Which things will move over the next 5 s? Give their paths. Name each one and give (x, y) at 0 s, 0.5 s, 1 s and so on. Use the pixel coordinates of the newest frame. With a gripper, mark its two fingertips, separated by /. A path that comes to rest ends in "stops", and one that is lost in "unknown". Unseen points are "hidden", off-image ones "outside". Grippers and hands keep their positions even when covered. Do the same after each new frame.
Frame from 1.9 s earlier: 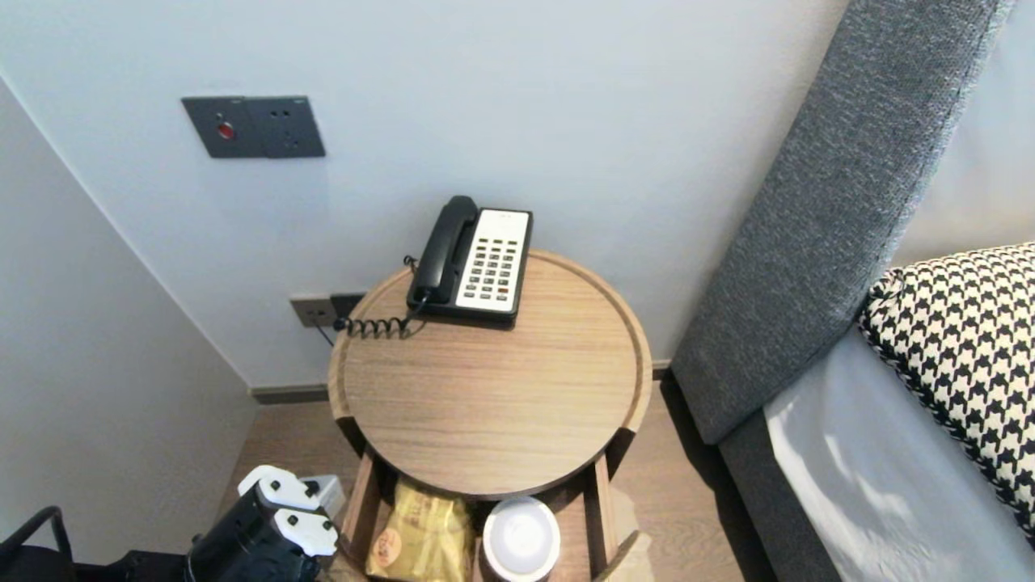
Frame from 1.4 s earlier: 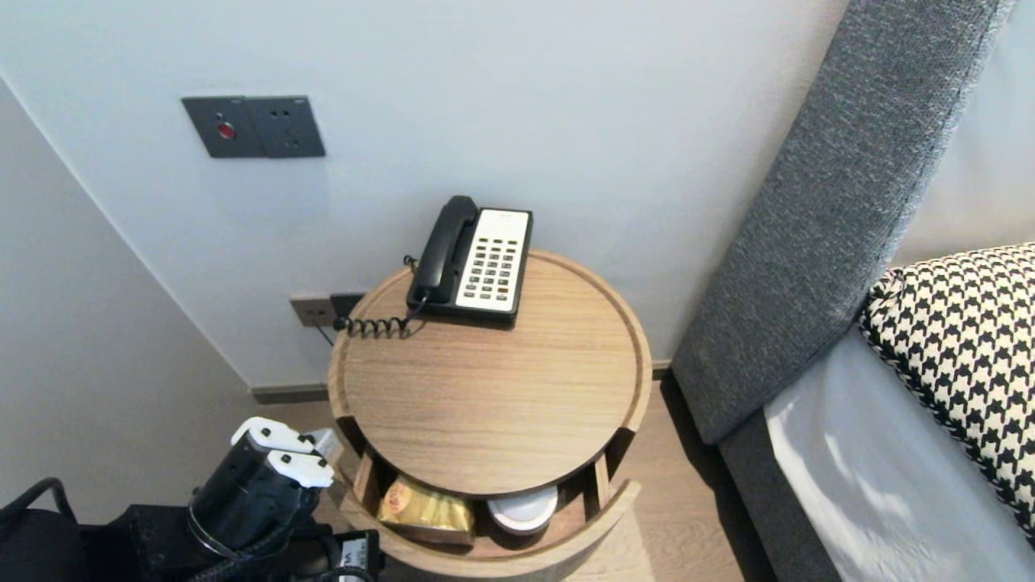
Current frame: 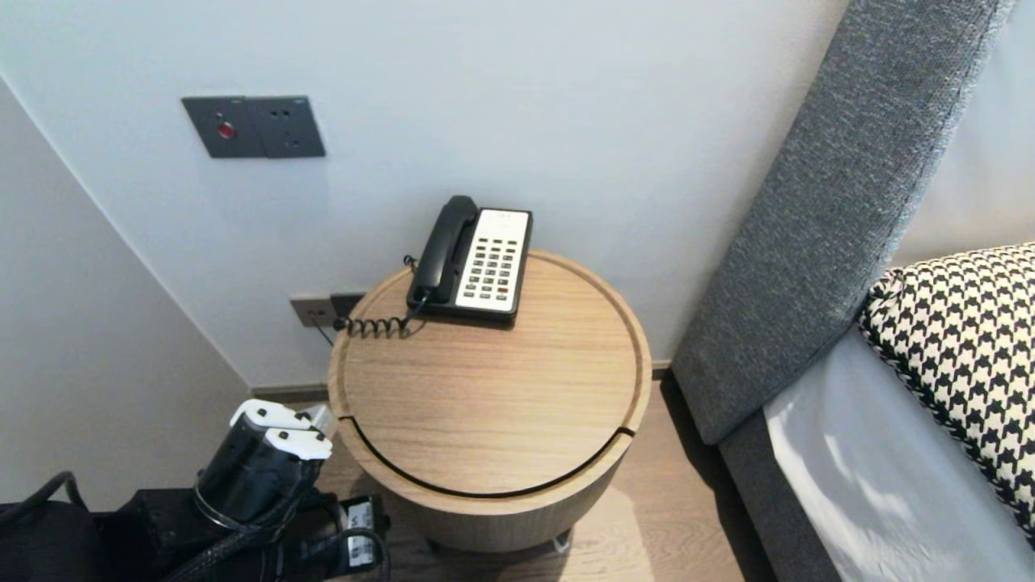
robot's left gripper: (386, 527)/(387, 527) (316, 545)/(317, 545) (183, 561)/(185, 561) outside outside outside outside outside stops

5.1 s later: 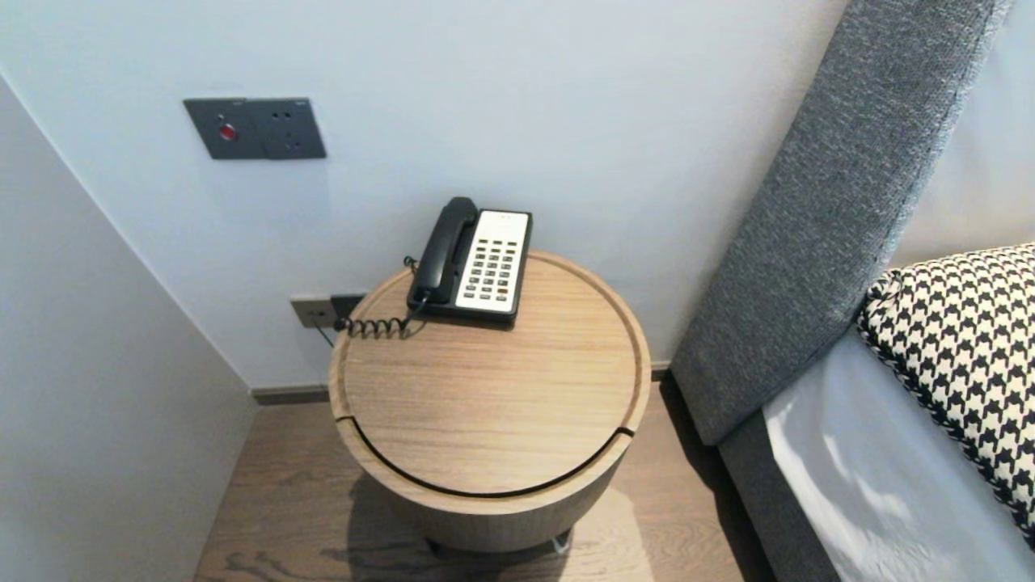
curved wooden drawer: (484, 482) (484, 482) (484, 482) (484, 482) (484, 482) (484, 482) (484, 482) (483, 484) (482, 514) (481, 521) (481, 528)
round white container: hidden hidden hidden hidden hidden hidden hidden hidden (524, 496) (523, 515) (523, 533)
yellow packet: hidden hidden hidden hidden hidden hidden hidden hidden (432, 488) (429, 504) (427, 519)
robot's right gripper: outside outside (854, 286)/(856, 286) (684, 385)/(686, 385) (633, 436)/(635, 436) (605, 452)/(607, 451) (593, 455)/(595, 455) (592, 470)/(595, 469) (600, 487)/(603, 486) (609, 507)/(611, 506) (609, 530)/(611, 529)

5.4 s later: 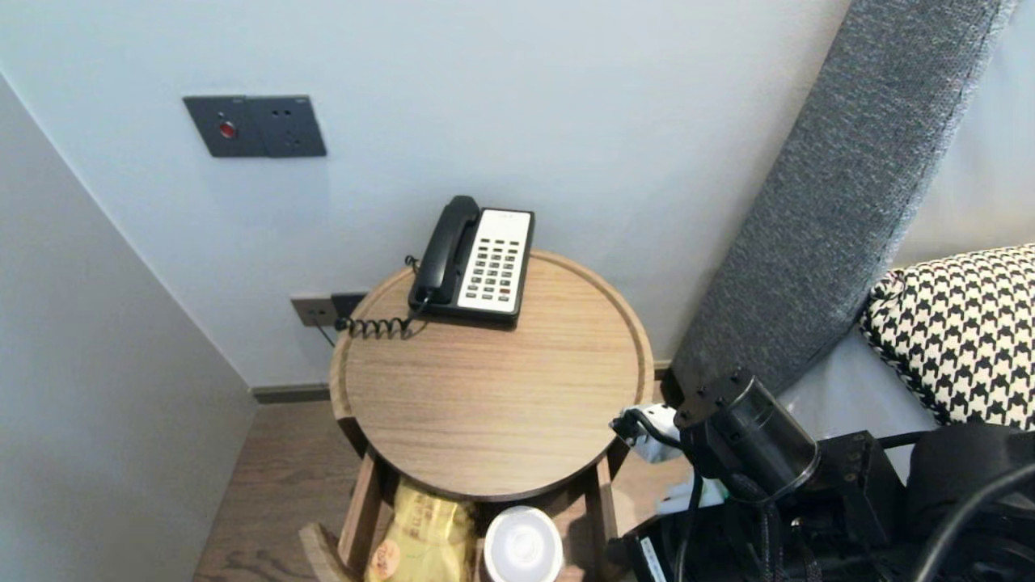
round white container: (522, 548) (522, 566) (522, 576) (522, 578) (522, 579) (522, 579) hidden hidden hidden hidden hidden
yellow packet: (425, 532) (427, 544) (429, 551) stops
robot's right gripper: (609, 554)/(611, 553) (615, 580)/(617, 578) outside outside outside/(593, 580) (600, 546)/(603, 544) (540, 556)/(571, 535) outside/(569, 536) (479, 575)/(569, 528) outside/(566, 537) outside/(576, 559)

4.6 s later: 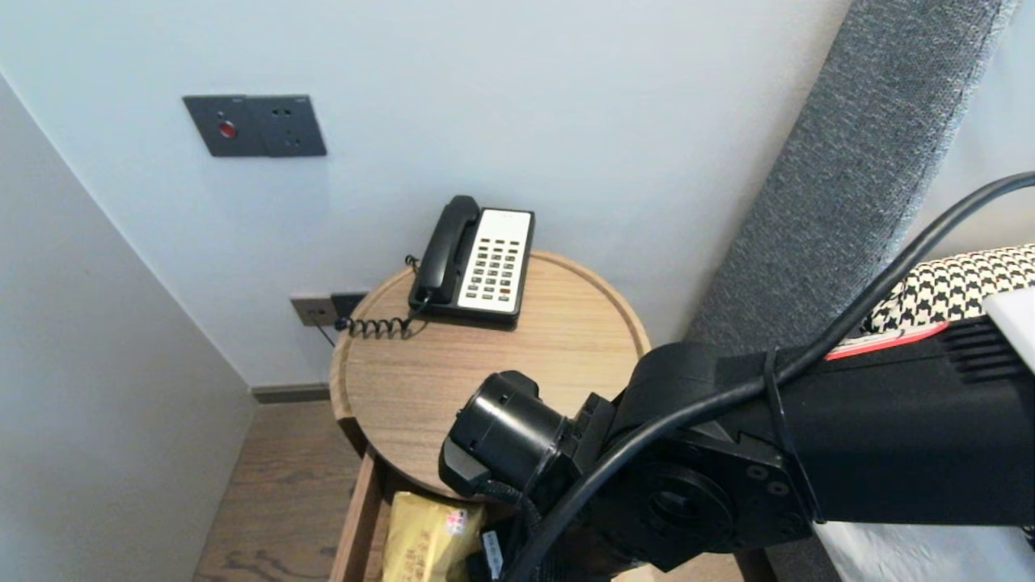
robot's right gripper: outside/(570, 541) outside/(577, 562) outside/(585, 580) outside/(572, 564) outside/(572, 566) outside/(570, 577) outside/(566, 580) outside outside outside outside/(558, 567)

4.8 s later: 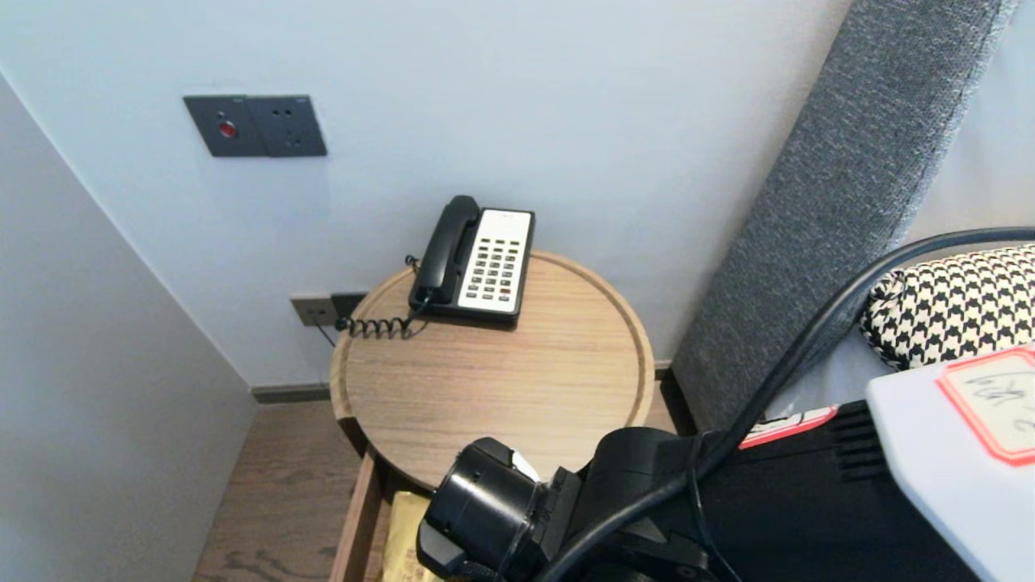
round white container: hidden (534, 550) (572, 457) (594, 397) (603, 363) stops
robot's right gripper: outside/(556, 576) outside/(566, 540) (514, 488)/(594, 457) (539, 362)/(611, 354) (555, 368)/(616, 349) (562, 372)/(620, 348) (556, 375)/(613, 351) (550, 373)/(616, 347) (561, 337)/(634, 316) (614, 343)/(639, 338) (549, 476)/(553, 475)

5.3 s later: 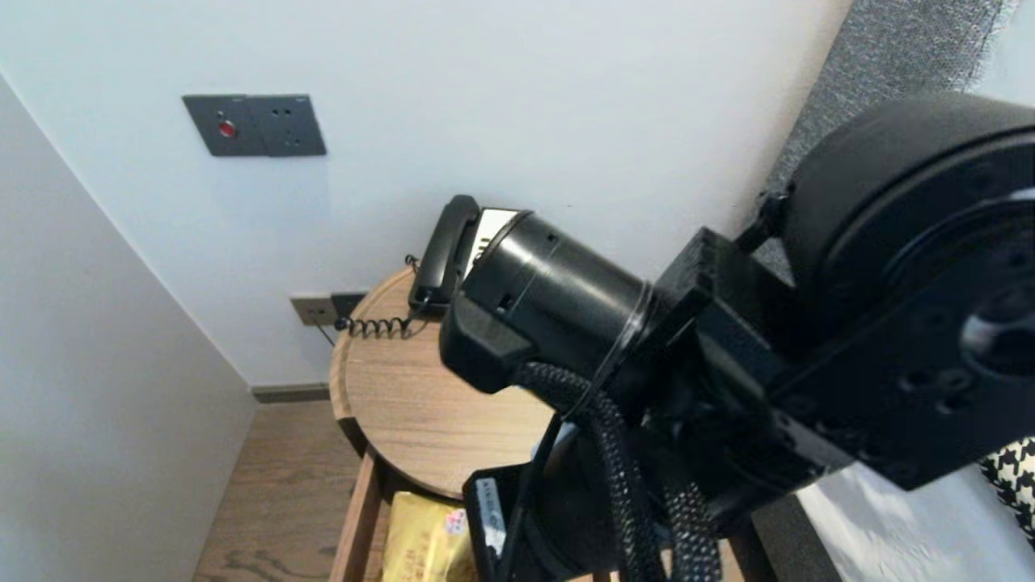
robot's right gripper: (503, 561)/(508, 560) outside outside/(478, 571) outside/(476, 562) outside/(469, 567) outside/(467, 571) outside/(470, 574) outside/(458, 579) outside/(477, 572) outside/(472, 571) outside/(463, 578)

